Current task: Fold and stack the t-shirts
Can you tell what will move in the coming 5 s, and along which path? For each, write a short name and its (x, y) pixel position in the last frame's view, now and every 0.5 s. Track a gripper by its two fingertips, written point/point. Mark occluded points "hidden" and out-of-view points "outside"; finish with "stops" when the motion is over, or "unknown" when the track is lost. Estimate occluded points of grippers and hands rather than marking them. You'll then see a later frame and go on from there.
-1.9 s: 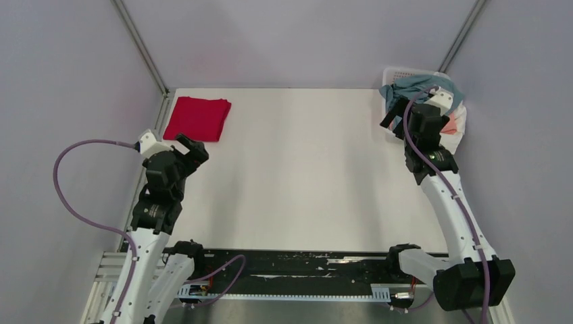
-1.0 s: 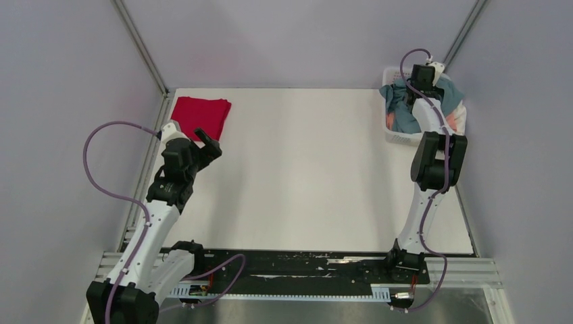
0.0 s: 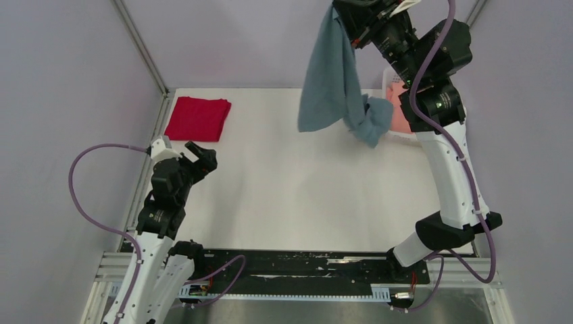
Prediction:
blue-gray t-shirt: (341, 91) (254, 145) (286, 182) (291, 184) (293, 183) (293, 181) (290, 159) (285, 141) (288, 157) (291, 174) (299, 183)
robot's left gripper: (193, 164)/(213, 150) (189, 175)/(209, 160) (198, 185)/(217, 168) (221, 187)/(239, 173) (237, 171)/(237, 171) (231, 172)/(231, 172) (215, 141)/(215, 141) (168, 126)/(168, 126) (128, 136)/(128, 136) (198, 72)/(198, 72) (244, 118)/(244, 118)
robot's right gripper: outside (329, 59)/(329, 58) (371, 147)/(398, 154) (301, 182)/(325, 174) (295, 198)/(316, 189) (313, 182)/(314, 181) (335, 136)/(336, 136) (370, 102)/(371, 102) (429, 95)/(430, 94) (383, 68)/(384, 68) (365, 114)/(365, 114)

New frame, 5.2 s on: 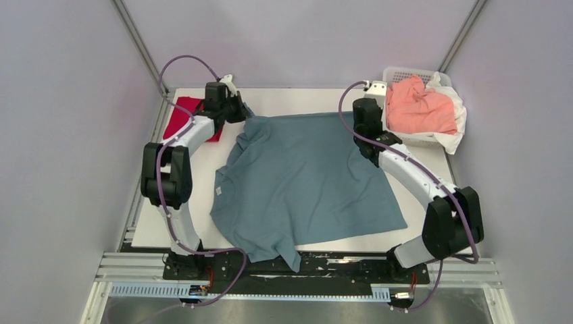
blue-gray t-shirt: (303, 185) (302, 177) (297, 166) (297, 166) (298, 164) (301, 158) (302, 153) stops
robot's left gripper: (249, 114)/(249, 114) (253, 98)/(253, 98) (238, 89)/(258, 85) (246, 139)/(269, 135) (242, 177)/(263, 170) (247, 146)/(266, 138) (242, 149)/(264, 142) (247, 209)/(273, 213) (243, 237)/(259, 238) (252, 235)/(252, 235) (259, 232)/(259, 232)
robot's right gripper: (369, 115)/(370, 116) (364, 108)/(364, 108) (352, 93)/(376, 95) (340, 145)/(365, 149) (344, 167)/(367, 175) (352, 157)/(373, 168) (354, 156)/(376, 167) (373, 161)/(394, 177) (374, 166)/(396, 183) (389, 180)/(409, 199) (390, 190)/(400, 202)

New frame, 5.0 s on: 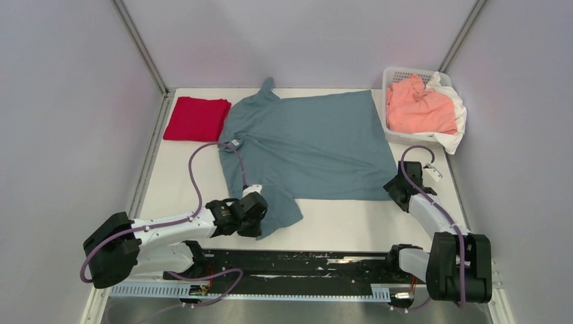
blue-gray t-shirt: (303, 153) (302, 157) (302, 170) (304, 166) (305, 160) (303, 152) stops
robot's left gripper: (260, 232)/(260, 232) (266, 239)/(266, 239) (258, 270)/(258, 270) (269, 235)/(269, 235) (260, 177)/(260, 177) (246, 144)/(246, 144) (246, 131)/(246, 131) (253, 121)/(254, 121) (230, 121)/(252, 117) (243, 161)/(264, 155) (243, 173)/(263, 166)
robot's right gripper: (390, 189)/(399, 200) (390, 194)/(390, 194) (393, 203)/(393, 203) (388, 207)/(389, 208) (389, 182)/(390, 183) (389, 173)/(390, 173) (393, 173)/(394, 174) (395, 174)/(395, 175) (390, 159)/(409, 179) (345, 165)/(367, 174) (352, 163)/(375, 171)

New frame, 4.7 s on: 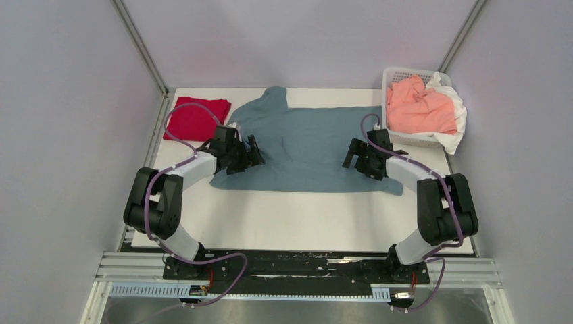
blue-gray t-shirt: (303, 149) (303, 149) (301, 166) (300, 178) stops
robot's left gripper: (245, 169)/(264, 162) (242, 175)/(262, 168) (235, 201)/(255, 191) (228, 191)/(250, 182) (242, 94)/(264, 91) (254, 105)/(273, 104) (261, 114)/(276, 112) (269, 118)/(269, 118) (267, 120)/(267, 120) stops
robot's right gripper: (344, 165)/(366, 174) (348, 167)/(371, 174) (351, 185)/(373, 196) (352, 184)/(376, 195) (355, 135)/(379, 144) (357, 136)/(381, 145) (359, 140)/(383, 149) (362, 139)/(386, 148) (354, 120)/(374, 128) (357, 126)/(375, 132) (369, 136)/(376, 138)

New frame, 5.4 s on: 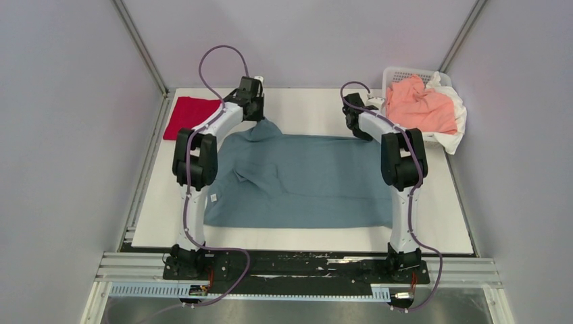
blue-gray t-shirt: (300, 180) (300, 183) (301, 192) (301, 195) (301, 195) (301, 195) (300, 196) (299, 197) (300, 191) (299, 179) (296, 169)
robot's left gripper: (261, 118)/(261, 118) (255, 132)/(255, 132) (252, 156)/(252, 156) (247, 177)/(247, 177) (238, 206)/(260, 207) (249, 187)/(273, 188) (252, 193)/(276, 192) (222, 212)/(246, 203) (245, 185)/(266, 174) (279, 129)/(297, 122) (302, 114)/(312, 100)
robot's right gripper: (372, 138)/(372, 138) (373, 143)/(374, 143) (378, 158)/(378, 158) (377, 169)/(377, 170) (377, 196)/(394, 202) (359, 178)/(385, 189) (350, 176)/(374, 187) (347, 177)/(370, 187) (338, 180)/(361, 189) (323, 189)/(344, 195) (275, 216)/(294, 215)

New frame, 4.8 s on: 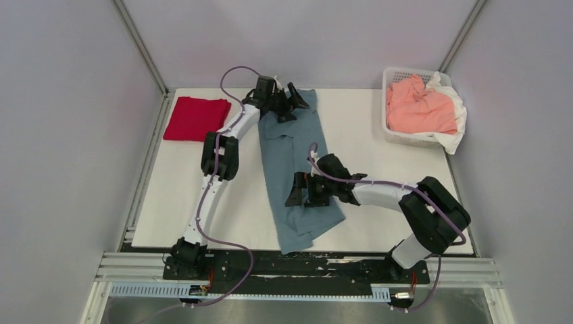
blue-gray t-shirt: (297, 171) (295, 166) (295, 166) (295, 166) (295, 166) (295, 166) (297, 168) (298, 159) (298, 147) (298, 141) (298, 138)
robot's left gripper: (297, 118)/(310, 108) (300, 110)/(310, 96) (280, 91)/(297, 79) (250, 201)/(273, 196) (250, 236)/(270, 233) (265, 239)/(265, 239) (266, 240)/(266, 240) (277, 229)/(277, 229) (276, 173)/(276, 173) (270, 145)/(270, 145) (271, 140)/(271, 140)
robot's right gripper: (286, 205)/(304, 206) (289, 223)/(310, 222) (309, 212)/(332, 213) (317, 229)/(334, 230) (320, 234)/(328, 234) (323, 236)/(328, 236) (330, 239)/(330, 239) (325, 226)/(325, 226) (321, 174)/(321, 174) (320, 146)/(321, 146) (323, 143)/(324, 143)

